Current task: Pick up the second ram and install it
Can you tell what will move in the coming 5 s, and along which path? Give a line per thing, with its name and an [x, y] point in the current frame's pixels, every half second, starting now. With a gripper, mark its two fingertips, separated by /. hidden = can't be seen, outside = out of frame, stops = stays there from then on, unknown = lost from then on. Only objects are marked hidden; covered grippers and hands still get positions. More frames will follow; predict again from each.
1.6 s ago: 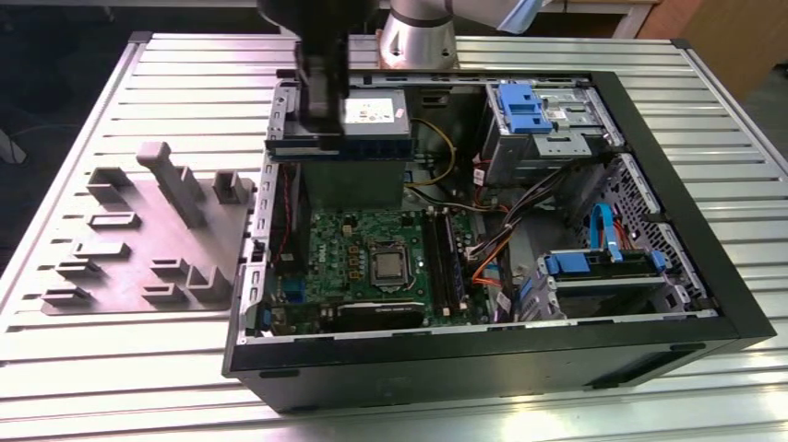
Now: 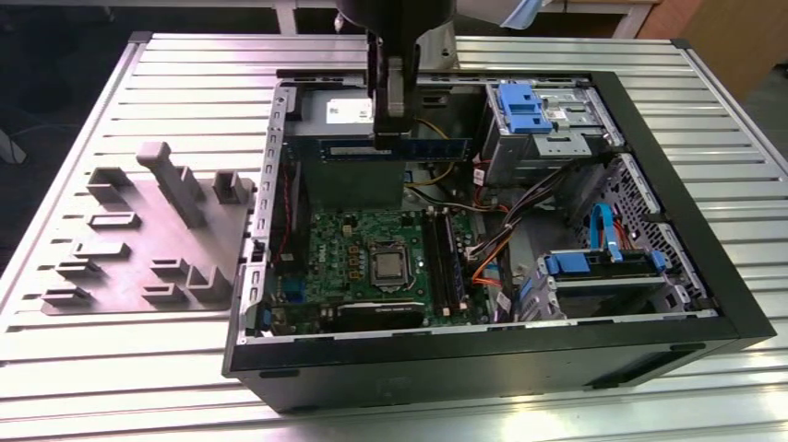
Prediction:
blue RAM stick: [395, 150] [397, 156] [398, 161] [400, 167] [401, 173] [402, 179] [402, 185] [403, 191] [404, 196] [401, 199] [399, 202]
gripper: [380, 167]/[380, 168] [381, 170]/[381, 171] [383, 177]/[383, 178] [385, 183]/[385, 184] [386, 189]/[386, 190] [388, 194]/[388, 196] [389, 200]/[389, 201] [389, 205]/[389, 207] [389, 210]/[389, 212] [388, 214]/[389, 215] [388, 218]/[388, 219]

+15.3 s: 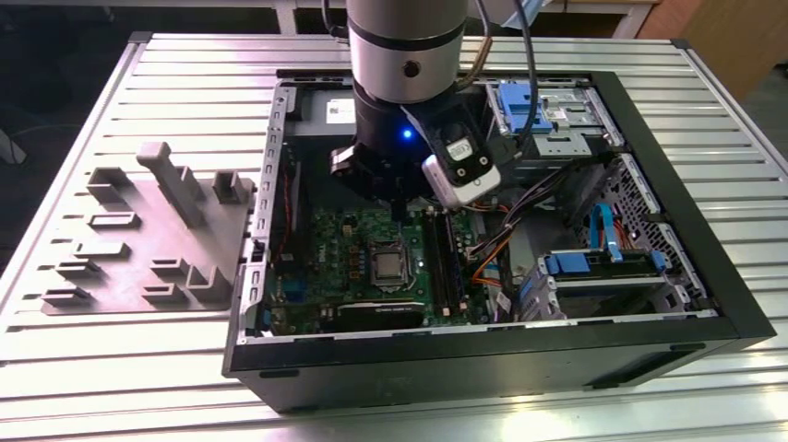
blue RAM stick: [399, 220] [399, 221] [403, 222] [413, 224] [424, 226] [434, 229] [445, 231] [445, 234] stops
gripper: [396, 233]/[395, 233] [396, 234]/[395, 234] [397, 234]/[395, 234] [405, 234]/[404, 234] [415, 233]/[414, 233] [433, 233]/[432, 233] [437, 234]/[436, 234] stops

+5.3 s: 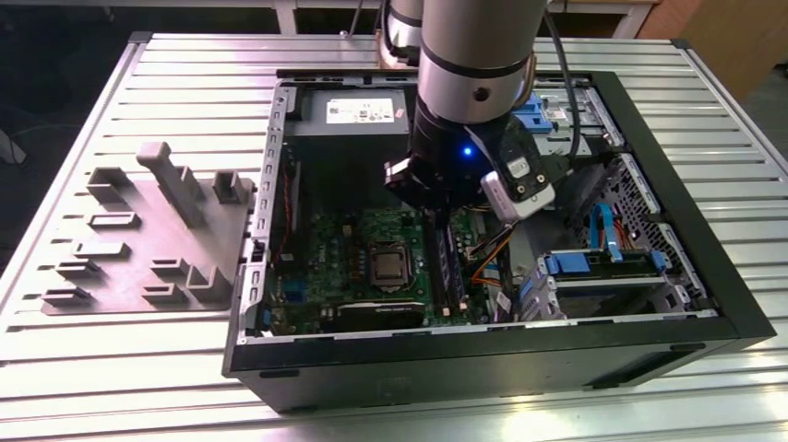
blue RAM stick: [445, 241] [444, 244] [444, 248] [445, 250] [445, 253] [446, 256] stops
gripper: [438, 240]/[436, 240] [437, 244]/[436, 244] [438, 247]/[436, 247] [439, 249]/[437, 249] [440, 252]/[438, 252] stops

